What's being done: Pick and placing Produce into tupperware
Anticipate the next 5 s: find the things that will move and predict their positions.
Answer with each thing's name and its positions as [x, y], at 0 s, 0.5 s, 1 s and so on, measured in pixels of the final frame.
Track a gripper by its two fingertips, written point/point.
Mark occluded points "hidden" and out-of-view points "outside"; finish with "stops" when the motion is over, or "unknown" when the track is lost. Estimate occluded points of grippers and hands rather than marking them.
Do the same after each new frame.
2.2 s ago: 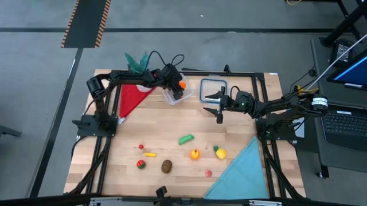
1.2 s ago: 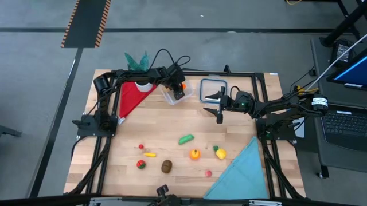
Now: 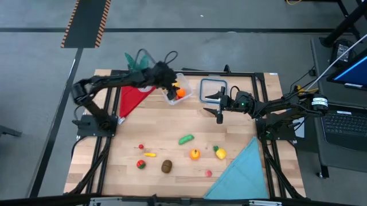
robot's left gripper: [177, 83]/[180, 88] [166, 102]/[167, 109] [157, 121]/[154, 129] [157, 119]/[156, 126] [150, 127]/[149, 133] [144, 140]/[145, 146] [142, 143]/[143, 149] [140, 142]/[141, 148] stops

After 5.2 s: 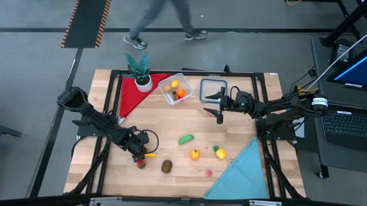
small red toy berry: hidden hidden [154, 130] [165, 123] [165, 115] [165, 105] [168, 96] [173, 86] [176, 83] [175, 84] hidden
robot's left gripper: [142, 143]/[143, 147] [145, 140]/[146, 143] [155, 127]/[156, 130] [168, 122]/[168, 125] [169, 116]/[169, 120] [166, 102]/[167, 105] [168, 95]/[170, 97] [176, 82]/[178, 85] [177, 84]/[179, 86] [176, 83]/[177, 86] [174, 85]/[176, 87]

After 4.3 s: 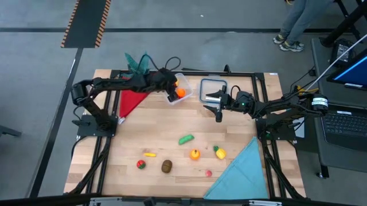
robot's left gripper: [175, 84]/[177, 86] [175, 83]/[176, 86] [174, 88]/[175, 90] [174, 86]/[176, 91] [181, 85]/[182, 90] [182, 97]/[182, 103] [175, 109]/[175, 114] [175, 112]/[175, 118] [175, 113]/[175, 118] stops
robot's right gripper: [204, 106]/[206, 96] [204, 106]/[206, 96] [204, 106]/[206, 96] [204, 106]/[206, 96] [204, 104]/[206, 94] [205, 109]/[206, 99] [206, 113]/[205, 102] [208, 115]/[208, 104] [218, 119]/[218, 107] [226, 122]/[228, 111] [226, 130]/[228, 119]

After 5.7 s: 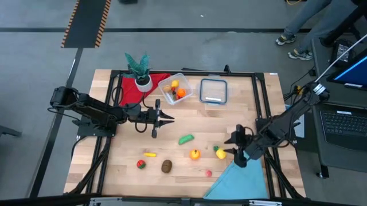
robot's right gripper: [224, 151]/[225, 144] [224, 158]/[226, 152] [224, 158]/[225, 151] [222, 161]/[225, 150] [219, 160]/[223, 150] [218, 159]/[223, 149] [218, 158]/[223, 148] [219, 158]/[225, 148] [219, 156]/[225, 147] [219, 156]/[224, 148] [219, 156]/[223, 150]

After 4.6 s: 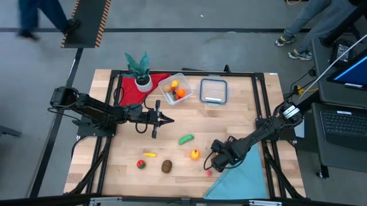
yellow toy pineapple: [220, 152] hidden hidden [213, 124] [211, 120] [208, 116] [205, 112] [199, 111] [188, 108] [178, 109] [175, 109]
robot's left gripper: [175, 121]/[174, 121] [175, 120]/[174, 122] [175, 120]/[174, 122] [175, 120]/[174, 123] [174, 120]/[174, 122] [174, 121]/[174, 122] [175, 120]/[175, 120] [174, 108]/[175, 114] [174, 101]/[175, 110] stops
robot's right gripper: [219, 156]/[224, 149] [218, 156]/[222, 150] [212, 149]/[215, 143] [212, 129]/[214, 122] [203, 121]/[204, 115] [204, 118]/[205, 112] [201, 117]/[201, 111] [196, 115]/[196, 109] [184, 113]/[184, 106] [173, 113]/[172, 107] [172, 113]/[171, 106]

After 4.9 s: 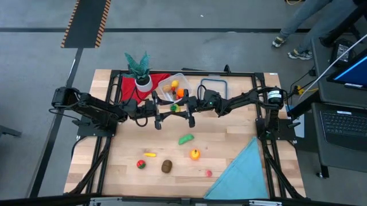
yellow toy pineapple: [175, 109] [175, 109] [175, 109] [175, 109] [174, 108] [170, 105] [166, 100] [165, 93] [165, 92] [168, 90] [171, 87]
robot's left gripper: [174, 103]/[175, 111] [177, 103]/[178, 110] [178, 105]/[178, 110] [178, 105]/[178, 109] [178, 104]/[178, 108] [172, 99]/[173, 103] [168, 95]/[169, 99] [166, 87]/[168, 90] [166, 86]/[168, 89] [170, 87]/[172, 90] [173, 84]/[174, 87]
robot's right gripper: [172, 113]/[171, 106] [172, 113]/[171, 107] [172, 113]/[171, 107] [172, 113]/[171, 107] [172, 114]/[170, 103] [177, 109]/[176, 98] [185, 107]/[185, 96] [195, 96]/[201, 87] [195, 98]/[200, 88] [194, 102]/[198, 93] [193, 103]/[198, 93]

